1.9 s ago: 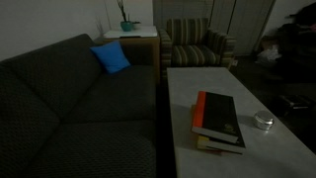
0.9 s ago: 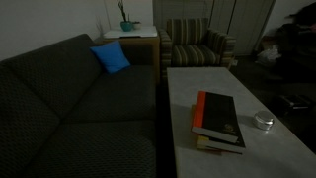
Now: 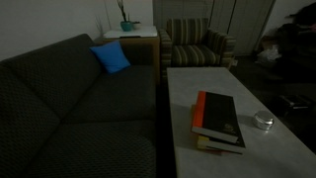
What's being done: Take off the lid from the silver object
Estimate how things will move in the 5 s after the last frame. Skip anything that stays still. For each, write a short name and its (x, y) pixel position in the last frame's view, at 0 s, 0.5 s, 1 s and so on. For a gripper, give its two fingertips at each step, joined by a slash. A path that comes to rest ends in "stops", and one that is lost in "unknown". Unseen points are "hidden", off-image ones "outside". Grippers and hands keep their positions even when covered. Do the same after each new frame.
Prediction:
gripper: outside outside outside outside outside outside outside outside outside outside/(313, 9) outside/(291, 47)

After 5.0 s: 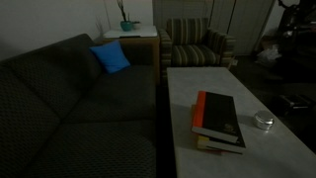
gripper: outside/(291, 47) outside/(291, 66) (312, 72)/(283, 72) (295, 100)/(267, 100) (294, 115)/(267, 114) (280, 110)/(257, 109) (276, 113)/(257, 112) (286, 117)/(265, 115) (281, 115)/(261, 113) (270, 110)/(252, 109) (271, 111)/(253, 110)

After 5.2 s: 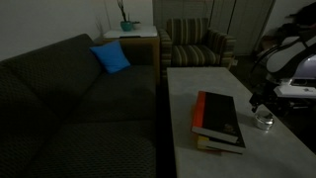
round silver lid: (264, 118) (264, 118) (265, 118) (266, 118) (267, 118) (264, 117) (261, 116) (258, 115) (259, 116) (261, 117) (264, 123)
small silver jar: (263, 122) (263, 122) (264, 122) (265, 122) (266, 123) (263, 121) (260, 120) (257, 119) (258, 120) stops
gripper: (272, 112)/(254, 112) (271, 114)/(253, 113) (276, 117)/(257, 116) (275, 118)/(260, 117) (274, 117)/(260, 116) (273, 114)/(259, 114) (269, 110)/(255, 111) (265, 113)/(252, 114) (267, 115)/(254, 115) (269, 115)/(255, 115) (270, 112)/(257, 113)

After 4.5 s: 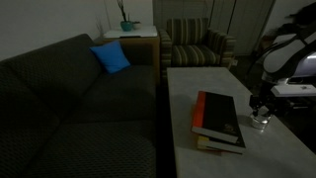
round silver lid: (261, 117) (264, 123) (267, 129) (270, 135) (276, 138) (281, 140) (267, 127) (259, 121) (260, 127) (260, 134) (260, 138)
small silver jar: (260, 122) (259, 121) (259, 121) (259, 120) (259, 120) (259, 120) (259, 120) (258, 118) (256, 116) stops
gripper: (269, 115)/(255, 115) (270, 112)/(257, 113) (269, 128)/(257, 129) (275, 135)/(263, 137) (281, 135)/(268, 136) (287, 142)/(275, 143) (273, 127)/(260, 127) (265, 119)/(251, 119) (270, 128)/(254, 127) (268, 137)/(252, 134) (269, 142)/(252, 138)

